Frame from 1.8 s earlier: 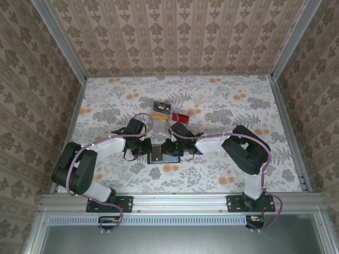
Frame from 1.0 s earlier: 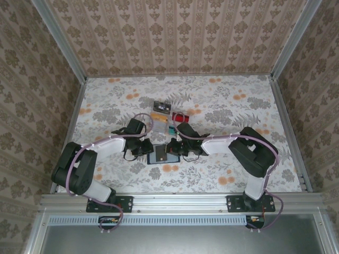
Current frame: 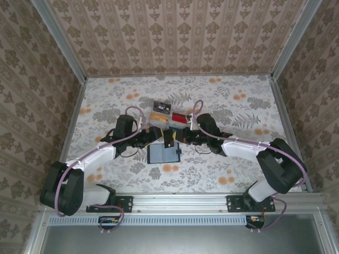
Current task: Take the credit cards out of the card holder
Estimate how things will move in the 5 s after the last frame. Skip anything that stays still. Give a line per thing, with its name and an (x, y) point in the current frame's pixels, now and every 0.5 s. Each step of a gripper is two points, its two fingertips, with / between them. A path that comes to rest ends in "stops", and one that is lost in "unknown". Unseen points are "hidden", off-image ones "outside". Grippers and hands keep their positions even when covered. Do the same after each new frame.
black credit card: (168, 139) (165, 134) (162, 131) (161, 124) (159, 122) (157, 113) (160, 107) (161, 103) (162, 103) (162, 107) (162, 107)
robot's left gripper: (153, 140)/(163, 134) (161, 134)/(166, 129) (162, 129)/(162, 129) (160, 121)/(160, 121) (157, 118)/(157, 118) (139, 133)/(149, 124) (127, 141)/(142, 132) (127, 142)/(142, 133) stops
robot's right gripper: (174, 136)/(174, 136) (169, 132)/(169, 132) (169, 129)/(170, 131) (166, 129)/(169, 132) (163, 123)/(163, 124) (163, 120)/(163, 120) (164, 105)/(164, 105) (166, 105)/(166, 104) (166, 104)/(167, 103) (166, 106)/(166, 104) (165, 107)/(170, 100)

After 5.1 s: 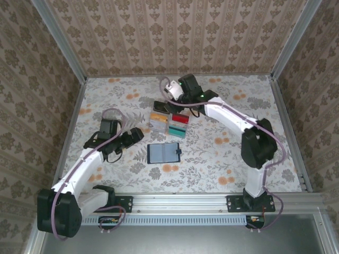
robot's left gripper: (127, 145)/(141, 136) (127, 147)/(141, 138) (128, 147)/(142, 138) (135, 148)/(146, 140) (146, 152)/(151, 149) (150, 151)/(152, 150) (156, 148)/(156, 148) (152, 148)/(156, 144) (122, 131)/(138, 124) (91, 124)/(111, 117) (94, 126)/(113, 123)
robot's right gripper: (167, 106)/(174, 99) (166, 136)/(176, 133) (159, 151)/(168, 149) (163, 153)/(169, 151) (164, 152)/(169, 151) (164, 152)/(169, 151) (165, 152)/(169, 151) (167, 149)/(175, 148) (187, 118)/(207, 118) (241, 109)/(262, 115) (241, 119)/(261, 124)

